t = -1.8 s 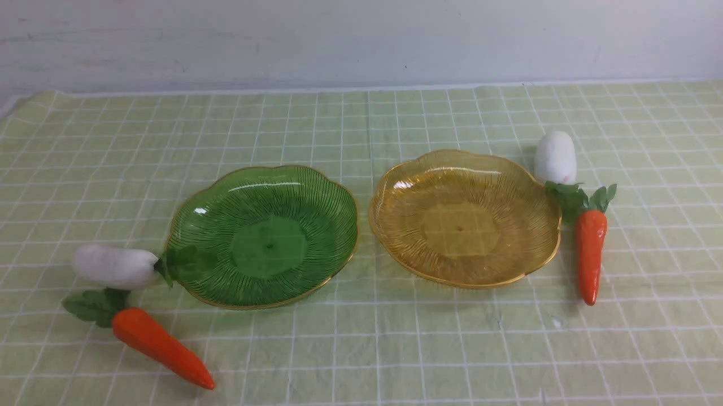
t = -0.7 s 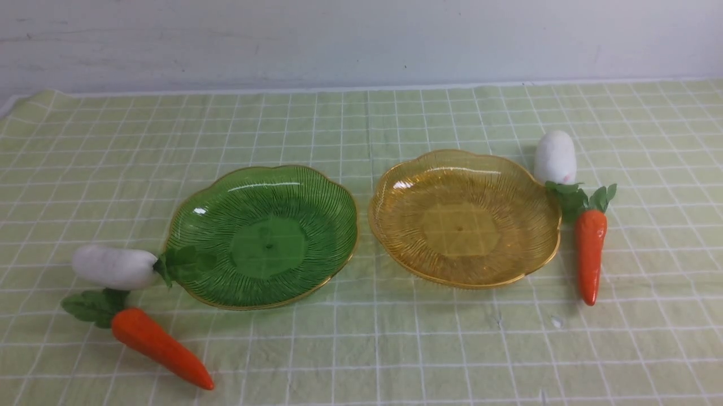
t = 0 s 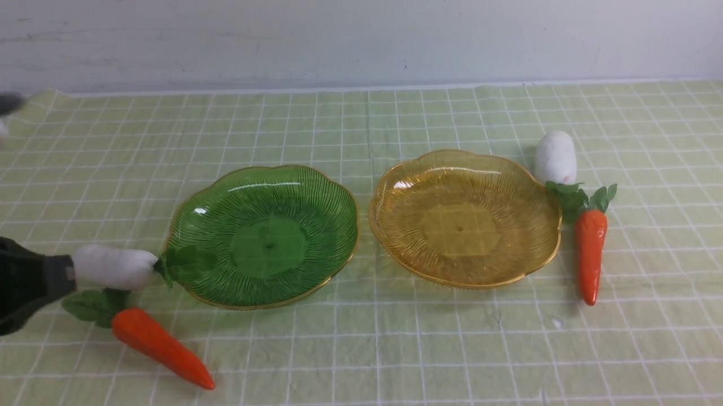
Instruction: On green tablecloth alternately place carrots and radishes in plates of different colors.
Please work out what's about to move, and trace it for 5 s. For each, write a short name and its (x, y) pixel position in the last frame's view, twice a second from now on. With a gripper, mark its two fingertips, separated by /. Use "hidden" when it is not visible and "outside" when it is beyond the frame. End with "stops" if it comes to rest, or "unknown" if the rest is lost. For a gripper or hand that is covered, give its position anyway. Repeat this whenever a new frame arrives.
orange carrot: (142, 337) (142, 337) (144, 344) (149, 334) (158, 216) (186, 185) (228, 212) (261, 233) stops
orange carrot: (592, 242) (592, 242) (592, 242) (592, 242) (592, 242) (567, 225) (524, 195) (432, 177) (349, 209) (295, 235) (297, 236)
white radish: (134, 266) (134, 266) (134, 266) (134, 266) (134, 266) (134, 266) (134, 266) (134, 266) (134, 266) (132, 265) (120, 260)
robot's left gripper: (62, 268)/(62, 268) (138, 333)/(138, 333) (132, 356)/(178, 337) (138, 378)/(157, 371) (93, 264)/(118, 260) (229, 197)/(247, 200) (215, 212)/(244, 216) (55, 205)/(56, 204) (77, 242)/(105, 242) (58, 244)/(111, 252) (105, 243)/(122, 273)
robot's right gripper: outside outside (702, 238)/(702, 238) (666, 264)/(666, 264) (689, 223)/(694, 223) (597, 228)/(635, 234) (590, 245)/(613, 248) (405, 177)/(426, 180) (307, 204)/(327, 209) (293, 222)/(337, 227) (287, 201)/(329, 203)

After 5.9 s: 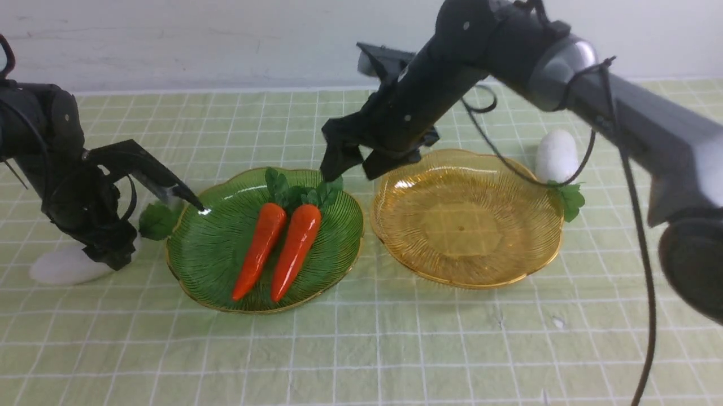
white radish: (97, 250) (183, 150) (438, 170) (457, 206) (456, 214) (424, 215) stops
white radish: (559, 171) (559, 171) (561, 172) (559, 158) (522, 71) (498, 192) (486, 216) (492, 227) (495, 232) stops
robot's left gripper: (88, 235)/(114, 258) (179, 128)/(218, 130) (433, 173)/(468, 170) (429, 182)/(477, 178) (340, 93)/(340, 93) (241, 102)/(241, 102) (161, 183)/(161, 183) (154, 213)/(154, 213) (161, 220)/(161, 220) (93, 309)/(93, 309) (67, 306)/(67, 306)
robot's right gripper: (341, 161)/(375, 159) (534, 59)/(545, 59) (537, 142)/(576, 148) (546, 171)/(578, 175) (480, 81)/(515, 89) (476, 186)/(517, 185) (546, 81)/(587, 79) outside outside stops

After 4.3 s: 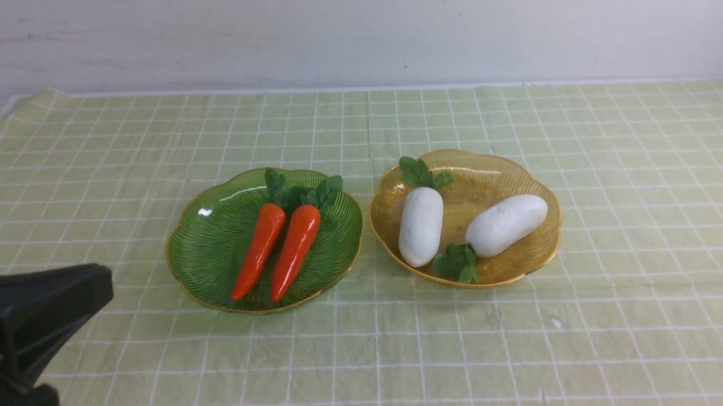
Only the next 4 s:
robot's left gripper: (116, 270)/(116, 270) (88, 341)/(88, 341) (46, 368)/(46, 368) outside stops

